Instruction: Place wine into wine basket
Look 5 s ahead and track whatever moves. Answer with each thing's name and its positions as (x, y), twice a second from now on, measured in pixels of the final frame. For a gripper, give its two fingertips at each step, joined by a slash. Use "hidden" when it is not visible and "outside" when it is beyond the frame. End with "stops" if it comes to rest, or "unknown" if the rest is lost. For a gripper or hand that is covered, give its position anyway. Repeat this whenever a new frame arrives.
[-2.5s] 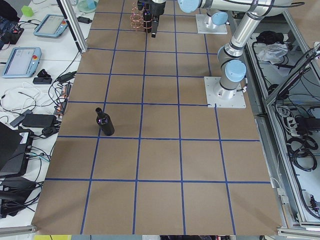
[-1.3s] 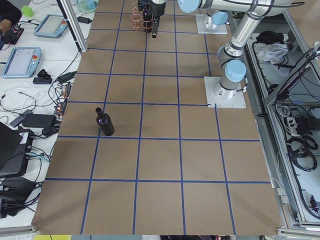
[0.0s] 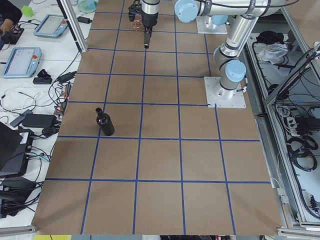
dark wine bottle: (105, 123) (105, 123) (105, 123) (105, 123) (105, 123) (105, 123) (105, 123) (105, 123) (105, 123) (107, 119) (110, 107)
robot's left gripper: (148, 47)/(149, 36) (136, 61)/(139, 49) (123, 85)/(126, 71) (109, 106)/(112, 92) (100, 116)/(104, 101) (99, 119)/(103, 104) (98, 119)/(101, 105) (97, 117)/(100, 106) (98, 117)/(101, 108) (100, 115)/(102, 110) (104, 101)/(105, 96)

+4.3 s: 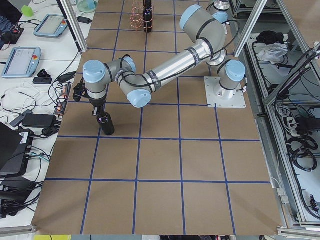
dark wine bottle: (106, 122) (109, 111) (113, 92) (123, 75) (133, 59) (141, 58) (148, 56) (149, 58) stops
robot's left gripper: (100, 116)/(101, 110) (102, 109)/(104, 104) (108, 84)/(108, 80) (119, 64)/(119, 59) (133, 47)/(132, 43) (142, 46)/(142, 42) (146, 46)/(146, 42) (147, 48)/(147, 45) (148, 49)/(148, 45) (147, 47)/(147, 38) (141, 40)/(140, 30)

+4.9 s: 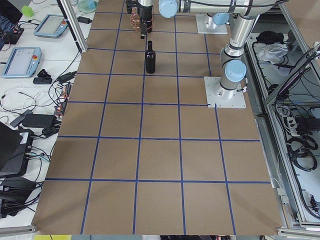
robot's left gripper: (143, 39)/(142, 30) (136, 51)/(135, 40) (135, 72)/(133, 60) (137, 81)/(134, 69) (137, 83)/(134, 71) (137, 84)/(135, 71) (137, 84)/(135, 72) (138, 85)/(135, 73) stops
robot's right gripper: outside (158, 5)/outside (155, 24)/(158, 17) (152, 42)/(157, 36) (151, 49)/(154, 42) (149, 49)/(151, 42) (148, 49)/(149, 42) (148, 50)/(150, 43) (148, 50)/(149, 45) stops

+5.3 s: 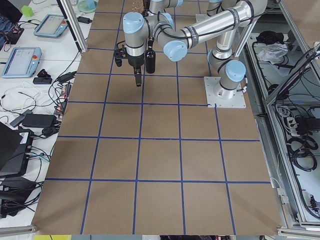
dark wine bottle: (150, 59) (150, 61) (150, 49) (150, 36) (152, 23) (154, 11) (157, 2) hidden hidden hidden hidden
robot's left gripper: (139, 86)/(137, 74) (139, 86)/(137, 74) (139, 86)/(137, 74) (138, 84)/(137, 72) (138, 68)/(136, 56) (140, 52)/(138, 41) (142, 48)/(141, 37) (143, 47)/(142, 36) (147, 45)/(146, 34) (149, 42)/(149, 31) (151, 41)/(150, 30)
robot's right gripper: (148, 50)/(149, 47) (149, 50)/(150, 47) (149, 46)/(150, 43) (149, 30)/(149, 27) (150, 3)/(151, 0) outside outside outside outside outside outside

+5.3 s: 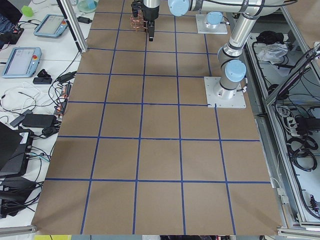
robot's right gripper: outside outside outside outside outside outside outside outside outside outside (146, 0)/outside

